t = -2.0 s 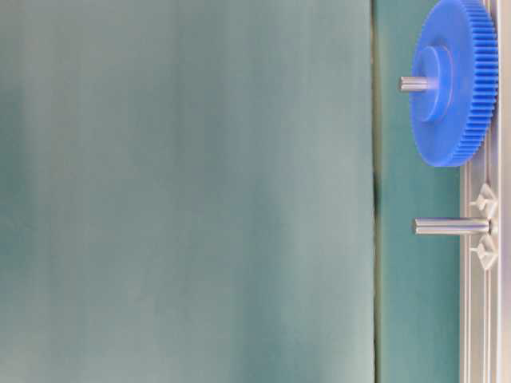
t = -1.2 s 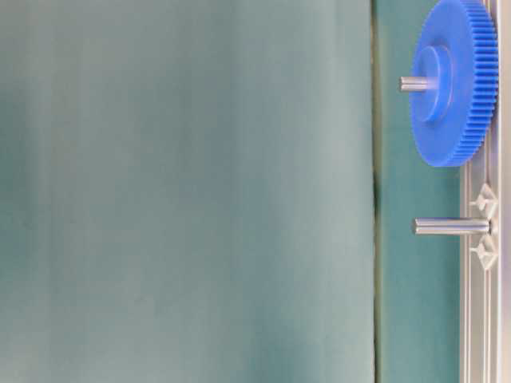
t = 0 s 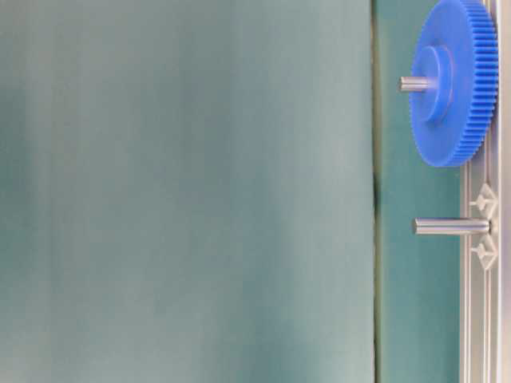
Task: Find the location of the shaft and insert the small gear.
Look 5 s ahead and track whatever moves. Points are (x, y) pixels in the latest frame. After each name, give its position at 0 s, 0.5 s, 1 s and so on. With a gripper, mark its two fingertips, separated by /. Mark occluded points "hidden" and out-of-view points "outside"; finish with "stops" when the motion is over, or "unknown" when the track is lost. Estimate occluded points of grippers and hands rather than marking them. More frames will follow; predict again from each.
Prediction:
black robot gripper: outside outside (475, 381)/(465, 372) (509, 350)/(504, 342) (509, 317)/(509, 309) (509, 302)/(509, 294) (509, 299)/(509, 289) (509, 311)/(509, 281) stops

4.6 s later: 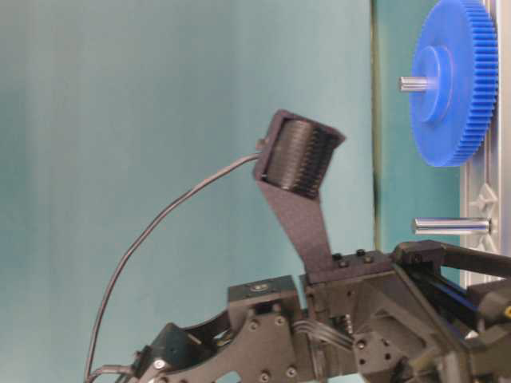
small blue gear: hidden hidden hidden hidden (509, 315) (477, 320) (412, 302) (368, 273) (361, 243) (367, 219) (391, 216)
black robot gripper: (509, 314)/(509, 281) (509, 312)/(509, 282) (509, 310)/(509, 283) (509, 307)/(509, 281) (509, 333)/(505, 302) (484, 340)/(446, 305) (411, 315)/(376, 284) (363, 283)/(338, 258) (357, 251)/(333, 232) (364, 225)/(340, 210) (389, 220)/(362, 208)

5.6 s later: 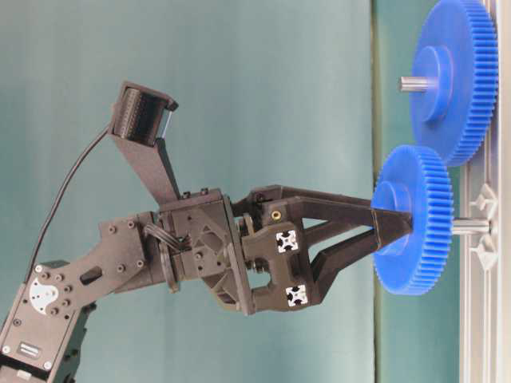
small blue gear: (414, 219) (413, 222) (412, 224) (412, 226) (412, 227) (412, 227) (432, 227) (450, 227) stops
black robot gripper: (412, 223)/(383, 210) (411, 224)/(383, 211) (410, 226)/(383, 214) (411, 229)/(383, 216) (412, 231)/(383, 217) (410, 230)/(383, 218) (389, 224)/(363, 215) (371, 222)/(346, 213) (373, 224)/(348, 215) (375, 225)/(349, 217) (350, 230)/(328, 220)

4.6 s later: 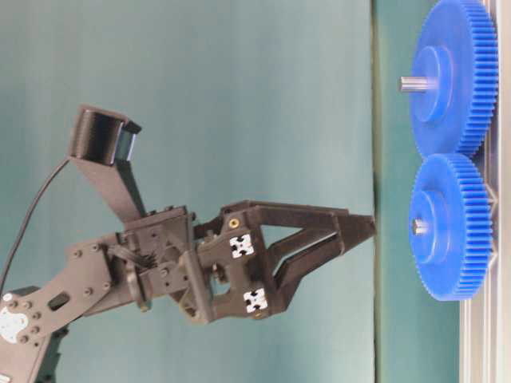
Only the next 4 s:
black robot gripper: (375, 226)/(350, 217) (340, 232)/(319, 221) (305, 238)/(288, 226) (296, 244)/(281, 231) (292, 247)/(278, 233) (292, 247)/(278, 233) (292, 247)/(278, 233) (294, 246)/(280, 233) (297, 246)/(282, 232)

